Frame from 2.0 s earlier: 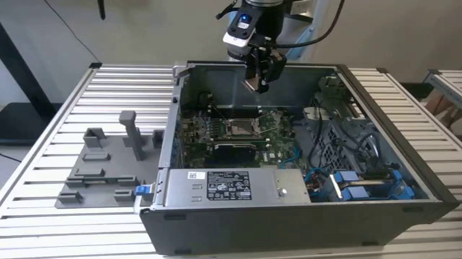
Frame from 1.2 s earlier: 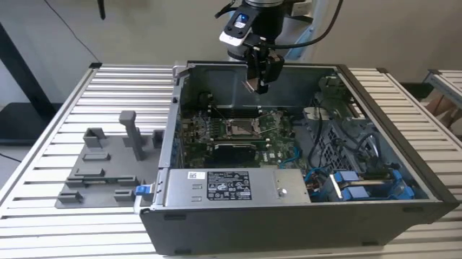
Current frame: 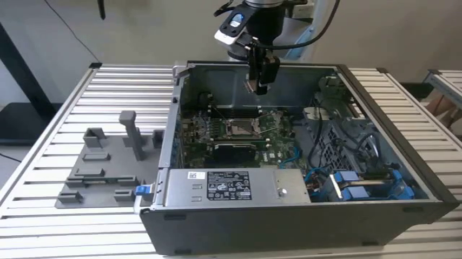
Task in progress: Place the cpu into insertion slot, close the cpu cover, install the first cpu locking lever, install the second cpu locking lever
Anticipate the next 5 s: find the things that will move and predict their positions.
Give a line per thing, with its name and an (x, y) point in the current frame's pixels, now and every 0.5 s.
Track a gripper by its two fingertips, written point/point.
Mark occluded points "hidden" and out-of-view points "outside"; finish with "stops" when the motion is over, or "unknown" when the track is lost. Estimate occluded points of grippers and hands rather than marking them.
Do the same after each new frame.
square CPU chip: (257, 86) (257, 86) (257, 86) (258, 87) (257, 87) (256, 88) (254, 89) (253, 91) (251, 94) (250, 97) (249, 99)
gripper: (261, 93)/(254, 81) (261, 93)/(255, 82) (260, 93)/(255, 82) (260, 93)/(255, 82) (259, 94)/(255, 83) (257, 94)/(254, 83) (255, 95)/(252, 84) (252, 98)/(250, 87) (251, 101)/(249, 90) (250, 104)/(247, 93) (249, 107)/(247, 96)

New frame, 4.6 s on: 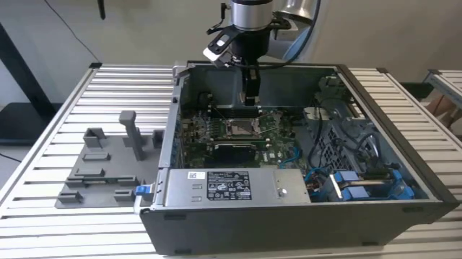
square CPU chip: (250, 97) (249, 100) (248, 102) (248, 104) (247, 106) (247, 107) (246, 109) (246, 111) (245, 113) stops
gripper: (250, 105)/(247, 93) (249, 107)/(247, 96) (249, 109)/(246, 98) (248, 111)/(246, 100) (248, 114)/(245, 102) (247, 115)/(245, 103) (247, 116)/(245, 105) (247, 118)/(245, 107) (246, 120)/(244, 109) stops

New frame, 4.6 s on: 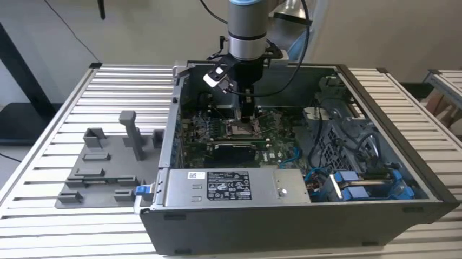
gripper: (246, 122)/(243, 111) (245, 124)/(243, 112) (244, 125)/(243, 114) (244, 127)/(242, 116) (244, 128)/(242, 117) (243, 130)/(241, 119) (243, 131)/(241, 120) stops

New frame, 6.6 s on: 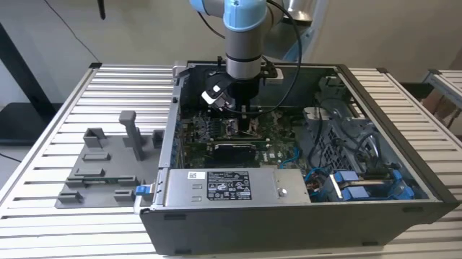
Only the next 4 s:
gripper: (242, 136)/(241, 124) (242, 136)/(241, 124) (242, 136)/(241, 125) (242, 136)/(241, 125) (242, 136)/(241, 125) (242, 136)/(241, 123) (243, 133)/(241, 120) (243, 129)/(242, 116) (244, 126)/(242, 112)

